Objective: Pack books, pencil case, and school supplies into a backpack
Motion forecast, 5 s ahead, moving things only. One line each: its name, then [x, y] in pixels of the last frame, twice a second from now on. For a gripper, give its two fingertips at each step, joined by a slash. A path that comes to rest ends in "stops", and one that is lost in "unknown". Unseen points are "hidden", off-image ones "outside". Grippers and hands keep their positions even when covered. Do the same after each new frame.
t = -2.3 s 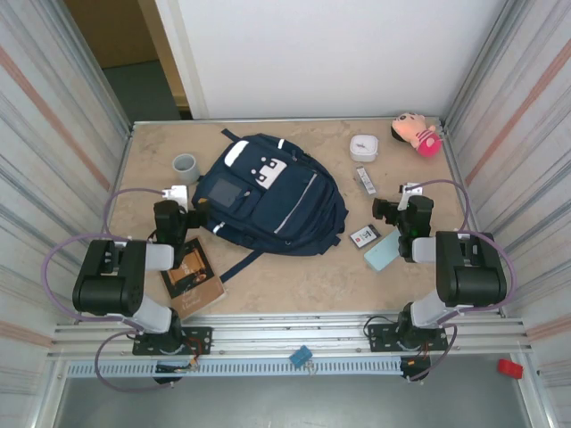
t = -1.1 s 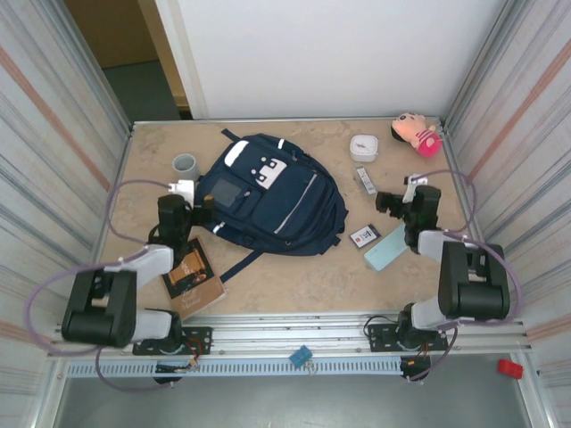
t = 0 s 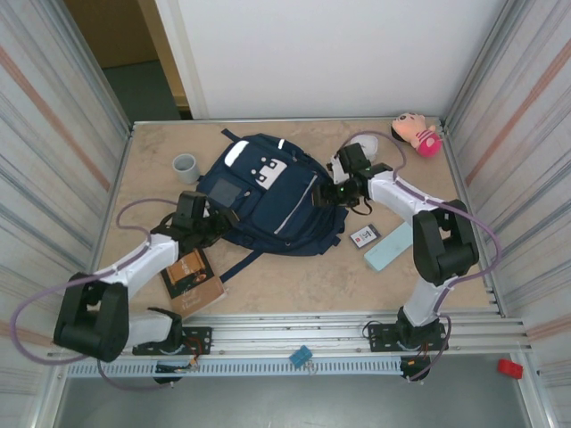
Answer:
navy blue backpack: [271, 196] [274, 204] [276, 210] [271, 212] [269, 224] [270, 225] [271, 226] [271, 224] [270, 222] [272, 231] [271, 233]
robot's left gripper: [221, 229]/[233, 219] [229, 220]/[241, 211] [226, 199]/[240, 191] [239, 236]/[251, 229] [237, 248]/[249, 242] [232, 217]/[251, 216] [285, 223]/[294, 244] [306, 228]/[313, 254] [308, 233]/[309, 235] [289, 203]/[289, 203] [304, 230]/[306, 254]
robot's right gripper: [317, 201]/[333, 201] [300, 234]/[316, 235] [313, 195]/[331, 200] [310, 226]/[323, 229] [301, 244]/[316, 245] [322, 214]/[338, 219] [337, 221]/[351, 227] [340, 225]/[353, 232] [342, 227]/[355, 234] [345, 212]/[356, 216] [331, 221]/[342, 224]

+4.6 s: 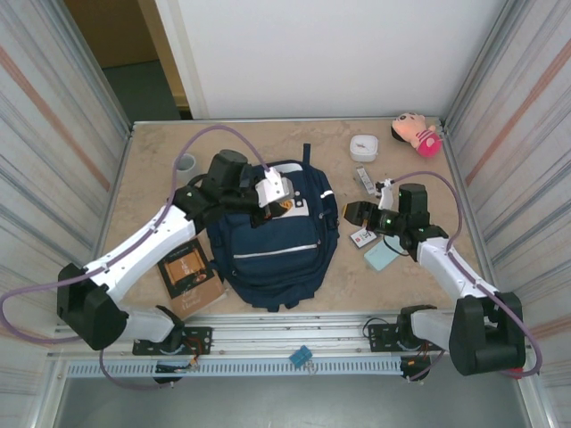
navy blue backpack: [272, 233] [271, 233] [267, 231] [263, 229] [260, 227] [255, 224] [252, 222] [253, 218] [255, 211] [260, 212] [266, 215]
robot's left gripper: [290, 204]/[290, 204] [305, 233]/[308, 258] [308, 233]/[313, 263] [303, 236]/[303, 237] [282, 218]/[283, 220] [263, 198]/[263, 200] [263, 201]/[263, 203] [264, 196]/[264, 198] [278, 188]/[279, 189] [288, 184]/[289, 185] [292, 194]/[293, 195]
robot's right gripper: [343, 210]/[354, 214] [331, 223]/[343, 227] [334, 225]/[346, 229] [340, 224]/[352, 228] [341, 216]/[353, 220] [321, 212]/[331, 205] [310, 210]/[313, 203] [315, 209]/[315, 208] [308, 225]/[308, 224] [291, 236]/[300, 234] [304, 204]/[314, 221]

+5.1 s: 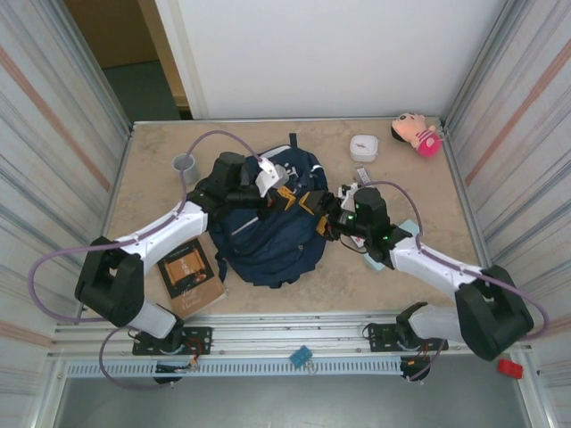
navy blue backpack: [267, 216] [263, 215] [261, 211] [261, 209] [264, 206] [269, 205] [270, 207] [269, 206] [268, 205] [272, 205] [275, 204]
robot's left gripper: [293, 195]/[293, 197] [278, 186]/[288, 198] [264, 209]/[281, 222] [275, 236]/[293, 247] [269, 241]/[288, 247] [269, 243]/[287, 246] [279, 238]/[295, 240] [292, 238]/[292, 238] [288, 237]/[288, 237] [276, 243]/[277, 243] [284, 239]/[284, 239]
robot's right gripper: [301, 201]/[310, 219] [294, 203]/[295, 204] [294, 200]/[295, 201] [294, 197]/[295, 198] [295, 196]/[295, 198] [300, 195]/[301, 196] [298, 198]/[299, 199] [298, 199]/[299, 200] [300, 194]/[301, 196] [313, 190]/[313, 192] [291, 204]/[298, 219]

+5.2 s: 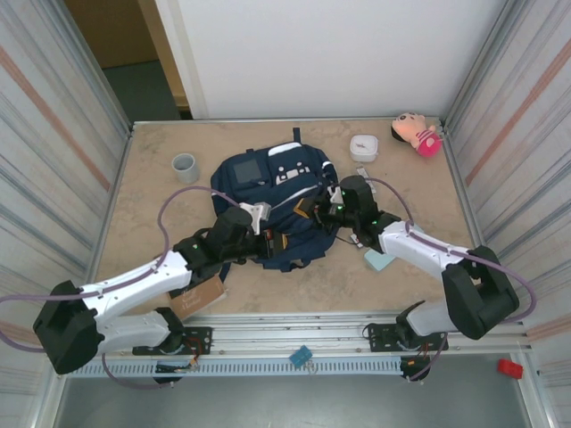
navy blue backpack: [275, 204] [294, 198] [290, 205] [301, 206] [300, 213] [295, 216] [282, 200] [279, 195] stops
robot's left gripper: [283, 239]/[284, 239] [268, 241]/[269, 241] [271, 237]/[271, 237] [244, 221]/[244, 221] [241, 216]/[242, 216] [226, 201]/[240, 201] [217, 212]/[232, 205] [222, 225]/[236, 217] [228, 227]/[241, 218] [234, 226]/[245, 218] [233, 216]/[247, 207]
robot's right gripper: [297, 207]/[298, 211] [319, 175]/[323, 187] [306, 197]/[307, 200] [317, 166]/[318, 168] [315, 168]/[316, 169] [310, 173]/[311, 174] [296, 176]/[297, 177] [300, 207]/[313, 220] [304, 209]/[319, 218] [297, 214]/[309, 220] [296, 198]/[310, 204]

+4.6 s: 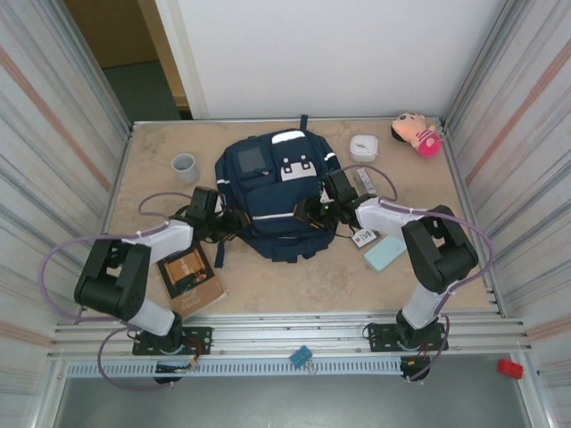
black and orange book: [191, 278] [191, 278] [201, 269] [211, 260] [216, 255] [219, 251] [220, 250] [222, 247] [220, 241] [214, 215] [257, 179]
robot's left gripper: [236, 228]/[246, 221] [225, 213]/[240, 203] [194, 272]/[215, 253] [212, 265]/[231, 248] [214, 242]/[230, 225] [193, 268]/[206, 250] [197, 276]/[210, 259] [201, 266]/[211, 249] [219, 261]/[227, 250] [206, 242]/[209, 240] [251, 200]/[254, 201]
robot's right gripper: [298, 214]/[309, 221] [289, 191]/[303, 196] [267, 220]/[281, 223] [268, 225]/[282, 228] [261, 235]/[275, 235] [233, 260]/[248, 256] [241, 259]/[253, 256] [241, 257]/[252, 256] [242, 256]/[250, 256] [244, 243]/[256, 242] [293, 194]/[310, 191]

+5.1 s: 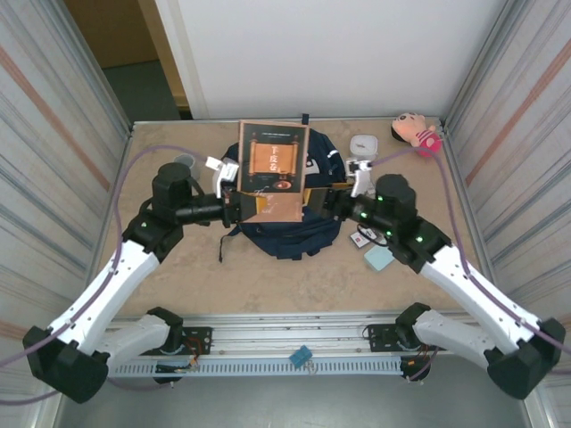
black and orange book: [272, 172] [300, 168] [302, 166] [305, 193] [305, 214] [299, 227] [299, 217] [311, 198] [353, 173] [378, 197] [377, 199]
robot's left gripper: [263, 198]/[265, 200] [286, 195]/[287, 198] [288, 191]/[289, 194] [272, 190]/[283, 206] [257, 209]/[266, 243] [266, 225]/[269, 240] [265, 217]/[266, 221] [272, 208]/[272, 213] [266, 197]/[280, 225] [292, 192]/[306, 217] [305, 197]/[316, 222]
robot's right gripper: [306, 191]/[324, 187] [313, 190]/[327, 183] [313, 195]/[315, 185] [320, 199]/[322, 197] [323, 238]/[324, 234] [312, 234]/[312, 230] [336, 217]/[349, 192] [327, 214]/[328, 204] [371, 177]/[373, 177] [387, 203]/[390, 205] [388, 205]/[391, 207]

